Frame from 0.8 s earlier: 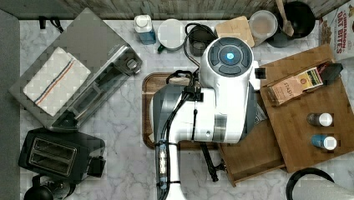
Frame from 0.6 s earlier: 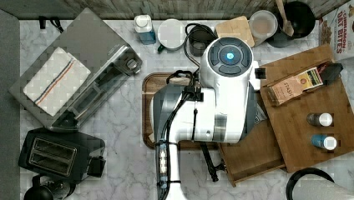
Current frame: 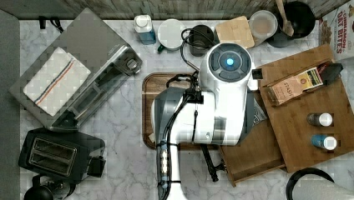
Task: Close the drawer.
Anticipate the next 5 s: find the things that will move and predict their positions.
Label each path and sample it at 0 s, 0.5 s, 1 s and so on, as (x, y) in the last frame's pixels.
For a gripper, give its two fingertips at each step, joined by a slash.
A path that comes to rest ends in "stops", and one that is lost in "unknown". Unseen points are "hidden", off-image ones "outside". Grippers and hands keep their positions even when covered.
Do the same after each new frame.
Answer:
wooden drawer with black handle: (243, 130) (243, 130) (243, 130) (243, 130) (243, 130) (244, 130) (246, 129) (248, 128) (260, 124) (273, 119) (287, 115)
gripper: (211, 95)/(207, 92) (196, 98)/(191, 96) (169, 114)/(164, 115) (175, 125)/(170, 127) (188, 134)/(184, 135) (193, 148)/(189, 149) (194, 150)/(190, 151) (203, 145)/(199, 147) (220, 142)/(216, 143) (238, 133)/(234, 135) (257, 127)/(253, 129)

